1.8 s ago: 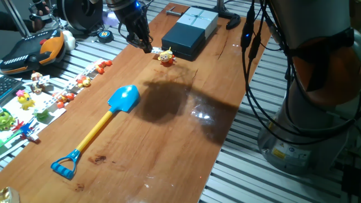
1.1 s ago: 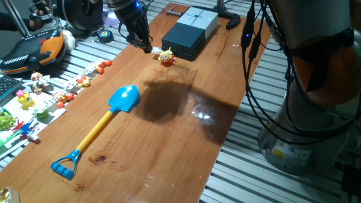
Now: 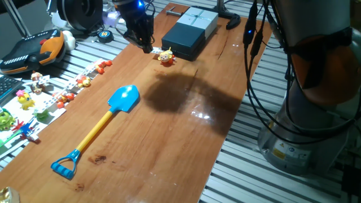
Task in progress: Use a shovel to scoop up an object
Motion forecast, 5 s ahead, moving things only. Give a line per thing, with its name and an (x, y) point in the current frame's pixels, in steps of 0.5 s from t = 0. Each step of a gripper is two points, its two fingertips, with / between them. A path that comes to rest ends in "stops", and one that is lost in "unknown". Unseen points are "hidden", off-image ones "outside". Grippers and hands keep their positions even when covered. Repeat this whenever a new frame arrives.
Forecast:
gripper: (148, 54)/(148, 54) (138, 56)/(138, 56) (118, 65)/(118, 65) (110, 83)/(110, 83) (101, 99)/(101, 99) (100, 103)/(100, 103) (101, 106)/(101, 106) stops

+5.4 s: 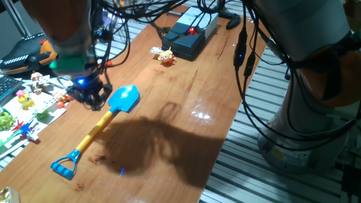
blue and yellow toy shovel: (98, 128) (98, 128) (98, 128) (98, 128) (98, 128) (98, 128) (98, 127) (98, 126) (98, 122) (99, 115) (109, 107)
gripper: (98, 111)/(98, 111) (88, 116)/(96, 117) (81, 123)/(96, 126) (80, 127)/(95, 131) (82, 130)/(99, 134) (86, 132)/(102, 137) (88, 133)/(102, 137) (94, 134)/(99, 135) (96, 130)/(101, 131) (97, 121)/(101, 122) (105, 113)/(110, 115)

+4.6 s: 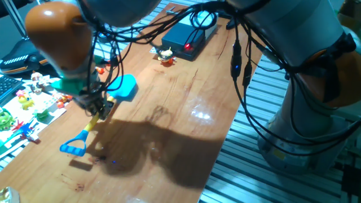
blue and yellow toy shovel: (101, 113) (111, 106) (120, 100) (127, 96) (132, 93) (132, 94) (133, 92) (137, 90) (139, 87) (140, 85) (142, 83)
gripper: (98, 119)/(103, 120) (108, 110)/(112, 112) (118, 104)/(122, 106) (126, 99)/(130, 100) (130, 97)/(134, 99) (129, 98)/(133, 100) (130, 98)/(134, 99) (135, 94)/(139, 95) (137, 90)/(141, 92) (139, 88)/(143, 89) (139, 87)/(144, 88)

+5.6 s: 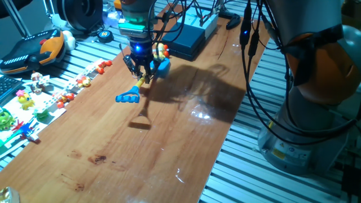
blue and yellow toy shovel: (144, 80) (144, 82) (143, 84) (144, 86) (145, 88) (145, 88) (143, 88) (140, 87) (136, 86) stops
small yellow and red toy figure: (161, 52) (161, 54) (161, 56) (162, 58) (162, 59) (163, 59) (163, 58) (163, 57) (163, 56) (164, 56) (167, 57)
gripper: (142, 84)/(146, 84) (141, 85)/(146, 86) (141, 88)/(145, 89) (141, 90)/(146, 91) (142, 93)/(146, 94) (143, 92)/(147, 93) (141, 93)/(145, 95) (135, 95)/(139, 96) (130, 93)/(135, 94) (134, 89)/(138, 90) (140, 87)/(145, 88)

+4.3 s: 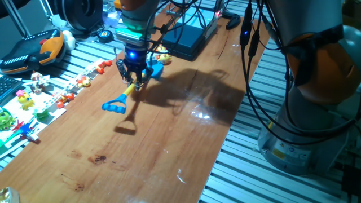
blue and yellow toy shovel: (135, 86) (136, 86) (137, 86) (138, 87) (140, 90) (145, 89) (147, 89) (143, 90) (139, 92) (147, 88) (152, 86)
small yellow and red toy figure: (162, 56) (165, 56) (169, 57) (171, 58) stops
gripper: (131, 90)/(136, 91) (138, 87)/(142, 88) (141, 87)/(145, 88) (135, 90)/(139, 92) (137, 93)/(142, 95) (143, 93)/(147, 95) (146, 91)/(151, 92) (138, 95)/(142, 96) (136, 96)/(140, 97) (144, 92)/(149, 93) (149, 91)/(153, 92)

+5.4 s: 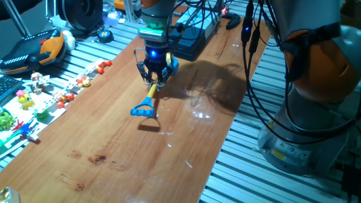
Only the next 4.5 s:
blue and yellow toy shovel: (156, 85) (151, 86) (144, 87) (140, 90) (137, 94) (134, 102) (133, 109) (134, 115) (135, 118) (135, 121)
small yellow and red toy figure: (168, 59) (162, 60) (157, 63) (155, 65) (152, 67) (150, 74) (149, 80) (143, 83) (140, 86) (138, 89)
gripper: (152, 91)/(157, 91) (150, 91)/(154, 92) (141, 92)/(146, 93) (139, 95)/(144, 96) (135, 99)/(139, 100) (132, 107)/(137, 108) (132, 116)/(136, 117) (132, 119)/(137, 120) (133, 124)/(138, 123) (133, 125)/(138, 125)

